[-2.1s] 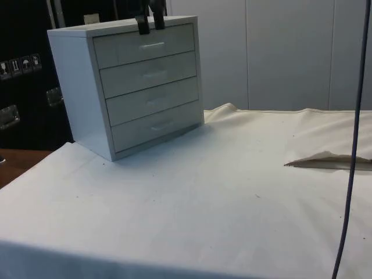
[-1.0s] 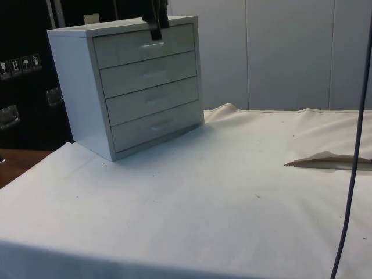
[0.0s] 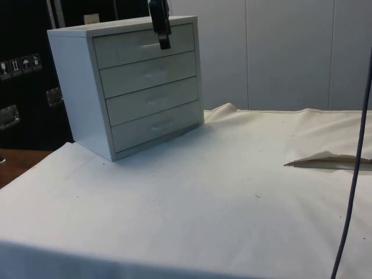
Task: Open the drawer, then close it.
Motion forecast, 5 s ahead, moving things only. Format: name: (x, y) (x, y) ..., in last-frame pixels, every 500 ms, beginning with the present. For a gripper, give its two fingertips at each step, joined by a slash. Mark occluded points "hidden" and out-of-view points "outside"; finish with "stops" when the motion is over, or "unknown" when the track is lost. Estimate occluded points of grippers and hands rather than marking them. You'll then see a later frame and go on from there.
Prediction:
black robot gripper: (166, 48)/(167, 34) (174, 51)/(171, 35) (178, 50)/(171, 35) (182, 50)/(172, 35) (181, 49)/(170, 34) (180, 52)/(166, 35) (177, 52)/(162, 33) (175, 52)/(158, 31) (173, 53)/(155, 30) (172, 54)/(153, 30) (170, 59)/(151, 33)

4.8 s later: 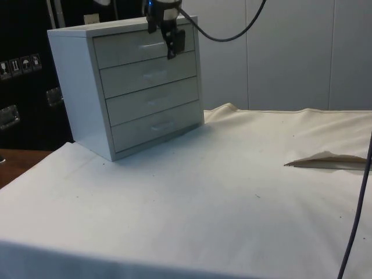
white drawer with handle: (145, 45) (145, 45) (145, 45) (145, 45) (145, 45) (145, 45) (146, 46) (146, 47) (148, 46) (151, 46) (153, 47)
black robot gripper: (170, 58)/(151, 33) (170, 60)/(151, 34) (169, 62)/(151, 36) (168, 63)/(151, 38) (167, 64)/(152, 41) (164, 63)/(152, 44) (158, 55)/(153, 44) (155, 51)/(153, 45) (159, 51)/(158, 44) (165, 52)/(163, 45) (169, 52)/(167, 45)

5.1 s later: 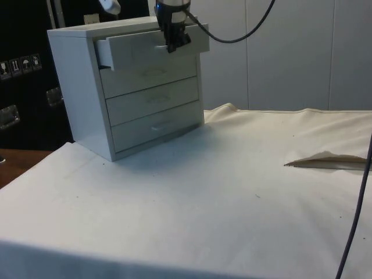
white drawer with handle: (153, 47) (156, 47) (160, 48) (166, 48) (169, 48) (169, 50) (167, 57) (165, 63) stops
black robot gripper: (170, 52)/(168, 45) (175, 53)/(172, 46) (184, 53)/(182, 47) (196, 53)/(194, 47) (201, 53)/(199, 47) (203, 55)/(199, 47) (209, 59)/(197, 45) (220, 70)/(196, 42) (231, 85)/(209, 60) (224, 85)/(210, 69) (211, 78)/(205, 69)

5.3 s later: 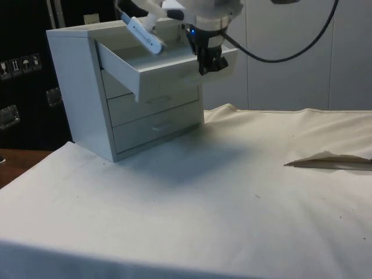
white drawer with handle: (165, 63) (165, 63) (165, 62) (166, 61) (166, 60) (166, 58) (166, 55) (162, 50) (158, 47) (154, 46) (150, 46)
black robot gripper: (203, 74)/(201, 70) (197, 69)/(195, 65) (198, 62)/(196, 58) (201, 60)/(198, 56) (204, 65)/(201, 62) (202, 60)/(200, 56) (201, 55)/(198, 51) (193, 47)/(191, 44) (184, 40)/(182, 38) (175, 40)/(173, 37) (165, 40)/(163, 37)

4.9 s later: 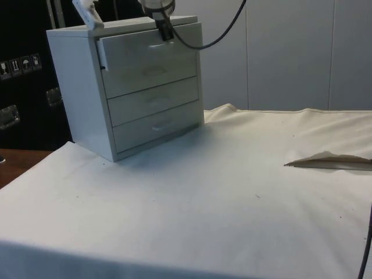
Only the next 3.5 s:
black robot gripper: (167, 40)/(165, 37) (158, 40)/(157, 37) (154, 39)/(153, 36) (160, 37)/(158, 34) (167, 34)/(166, 32) (176, 33)/(174, 31) (179, 33)/(178, 31) (183, 33)/(181, 30)

